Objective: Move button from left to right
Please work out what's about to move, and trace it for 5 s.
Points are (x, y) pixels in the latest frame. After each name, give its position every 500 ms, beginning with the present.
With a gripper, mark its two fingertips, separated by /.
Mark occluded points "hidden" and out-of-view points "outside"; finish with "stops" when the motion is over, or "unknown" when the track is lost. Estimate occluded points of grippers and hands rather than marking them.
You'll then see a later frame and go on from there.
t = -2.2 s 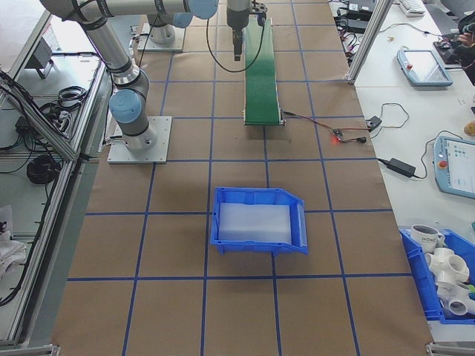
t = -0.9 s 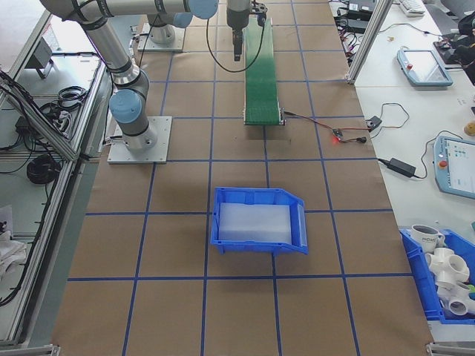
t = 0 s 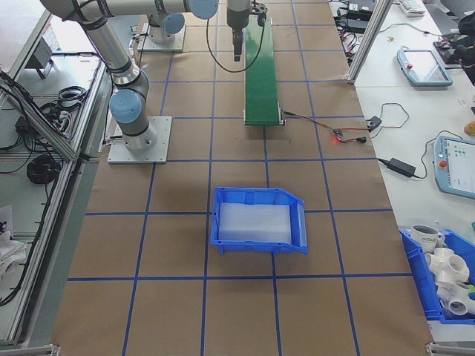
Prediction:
green push button with white base: hidden hidden hidden hidden hidden hidden hidden (255, 27) (256, 34) (257, 41) hidden
left gripper (near arm): (237, 61)/(237, 56) (237, 61)/(237, 56) (237, 61)/(237, 56) (237, 61)/(237, 56) (237, 61)/(237, 56) (237, 61)/(237, 56) (237, 61)/(237, 56) (238, 61)/(238, 57) (241, 67)/(241, 62) (243, 72)/(244, 67) (247, 81)/(248, 75)

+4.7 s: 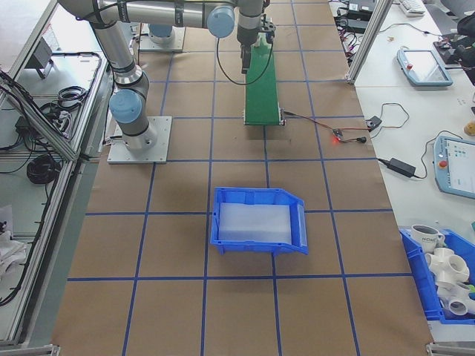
green push button with white base: (257, 43) hidden hidden hidden hidden hidden (259, 95) (261, 101) (264, 108) (266, 119) (260, 152)
left gripper (near arm): (244, 73)/(245, 68) (249, 84)/(250, 79) (254, 95)/(254, 90) (255, 95)/(255, 90) (255, 92)/(255, 87) (255, 92)/(256, 87) (258, 97)/(259, 93) (260, 104)/(262, 100) (262, 110)/(266, 107) (263, 121)/(268, 118) (256, 153)/(263, 153)

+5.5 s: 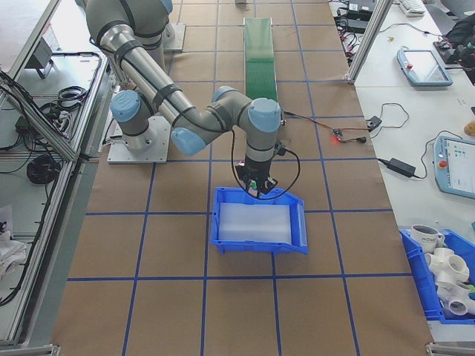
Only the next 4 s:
green push button with white base: (254, 186) (262, 209) (264, 216) stops
left gripper (near arm): (249, 187)/(258, 189) (257, 210)/(267, 211) (258, 217)/(271, 217) (258, 218)/(275, 219) (253, 200)/(273, 202) (250, 163)/(273, 168) (251, 116)/(272, 125) (253, 81)/(264, 87) (255, 50)/(257, 54)

